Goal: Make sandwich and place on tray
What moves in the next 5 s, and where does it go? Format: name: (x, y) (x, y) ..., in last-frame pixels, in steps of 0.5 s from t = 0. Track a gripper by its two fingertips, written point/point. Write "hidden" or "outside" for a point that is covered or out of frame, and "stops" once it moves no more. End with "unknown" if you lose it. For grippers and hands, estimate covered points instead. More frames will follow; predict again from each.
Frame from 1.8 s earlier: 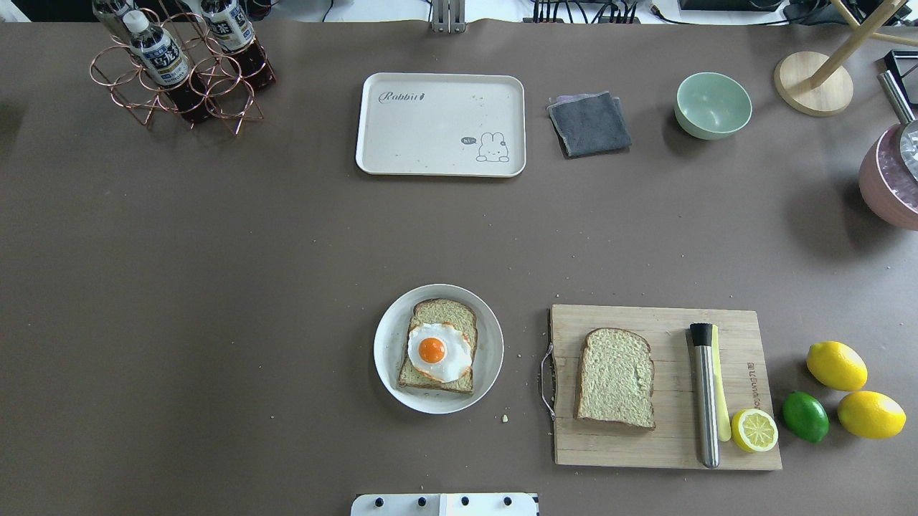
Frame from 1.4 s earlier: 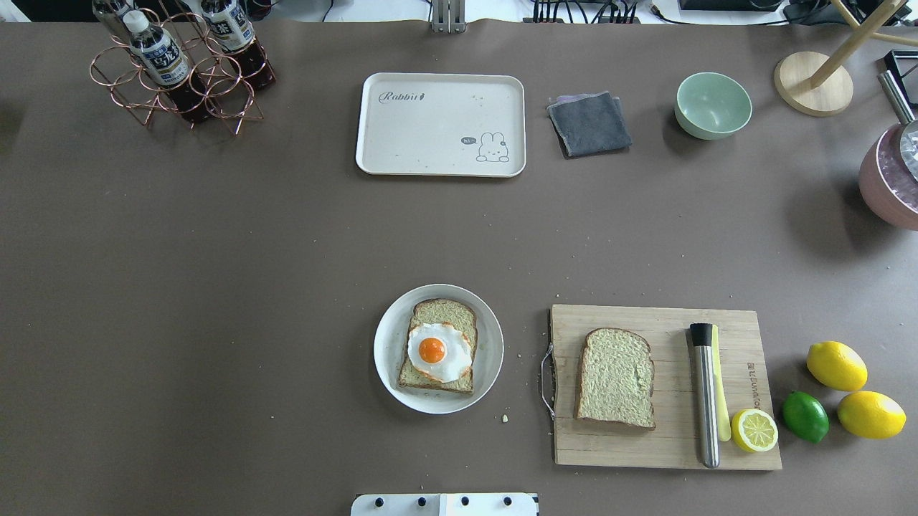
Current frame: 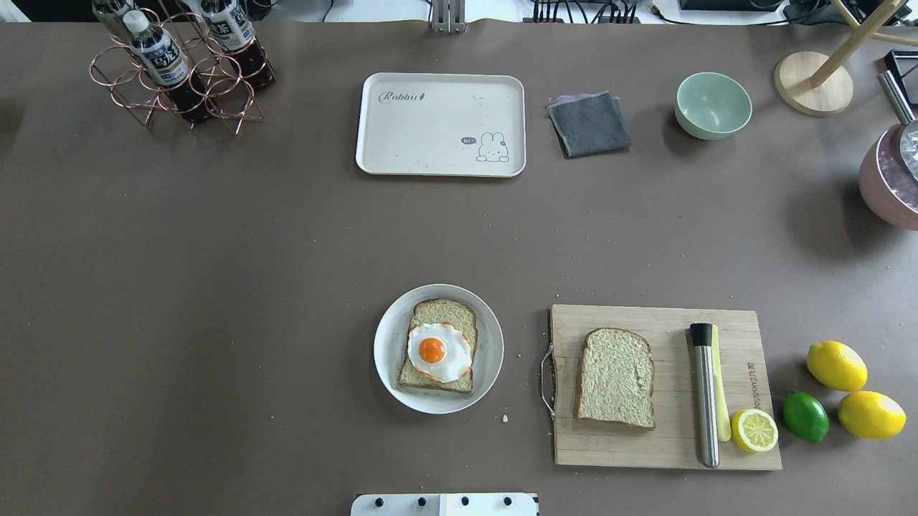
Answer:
plain bread slice: (615, 378) (615, 378) (615, 378) (615, 378) (615, 378) (615, 378) (615, 380) (614, 381) (614, 382) (605, 377) (588, 362)
robot's right gripper: outside outside outside (806, 234)/(857, 237) (728, 266)/(778, 276) (681, 309)/(732, 327) (657, 333)/(703, 346) (631, 356)/(671, 364) (621, 366)/(655, 372) (626, 374)/(634, 375) (623, 352)/(625, 353)

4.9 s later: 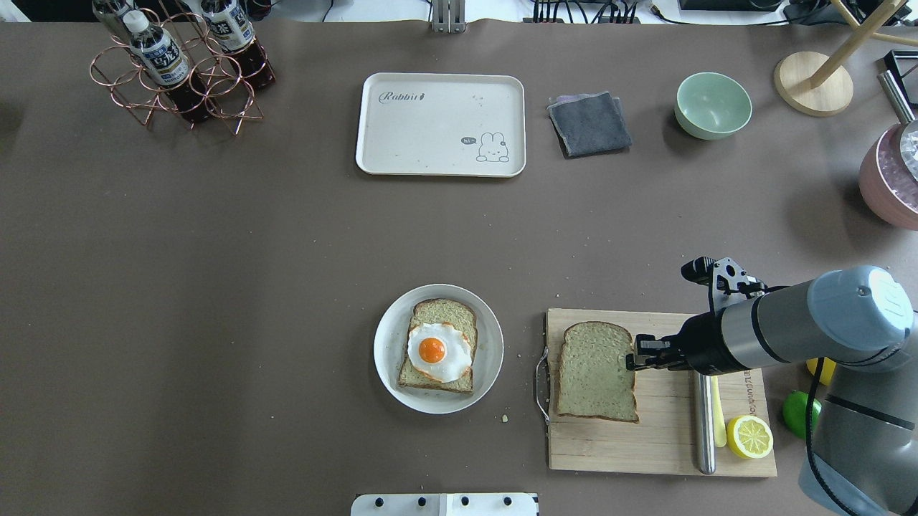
plain bread slice: (597, 373) (540, 352) (441, 352) (429, 351) stops
robot's left gripper: outside outside outside outside outside (27, 246)/(74, 241) (229, 292)/(279, 285) (335, 334)/(377, 330) (364, 340)/(392, 337) (366, 341)/(393, 339) (380, 346)/(392, 345)
robot's right gripper: (628, 362)/(630, 362) (575, 331)/(577, 332) (468, 343)/(470, 344) (458, 335)/(464, 337) (476, 313)/(494, 320) (531, 269)/(574, 290) (619, 230)/(661, 253) (664, 215)/(706, 238) (671, 211)/(713, 235) stops

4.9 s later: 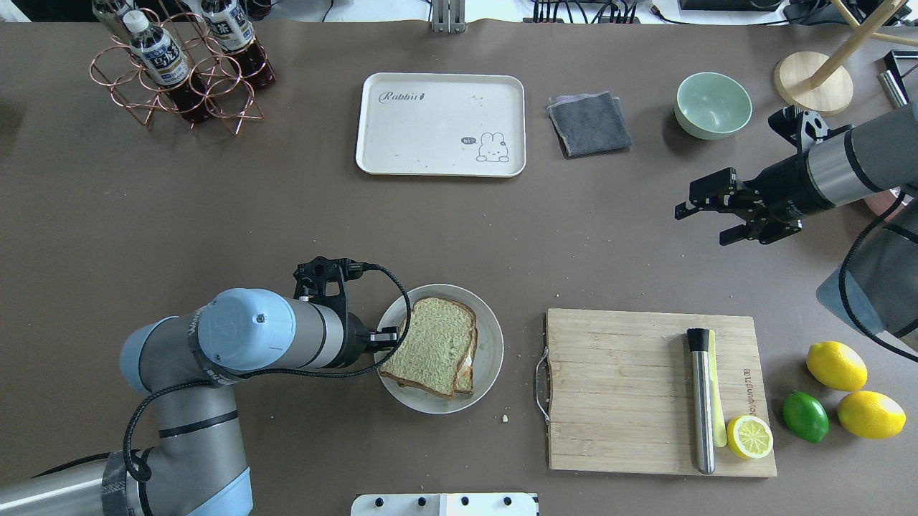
plain bread slice: (429, 348) (438, 340) (437, 277) (438, 181) (438, 117) (435, 110) stops
round white plate: (439, 348) (447, 341) (445, 279) (444, 183) (441, 120) (435, 117) stops
bread slice with fried egg: (439, 347) (447, 340) (446, 278) (446, 184) (444, 121) (440, 116) stops
robot's left gripper: (375, 345)/(394, 343) (387, 343)/(387, 343) (374, 285)/(375, 285) (384, 174)/(385, 174) (387, 123)/(388, 122) (367, 114)/(400, 108) (281, 103)/(331, 105) (158, 115)/(217, 128) outside/(52, 125) outside outside
robot's right gripper: (677, 215)/(718, 239) (677, 215)/(718, 239) (685, 222)/(726, 246) (706, 238)/(748, 263) (719, 246)/(761, 270) (732, 254)/(775, 279) (779, 230)/(822, 253) (917, 230)/outside outside outside outside

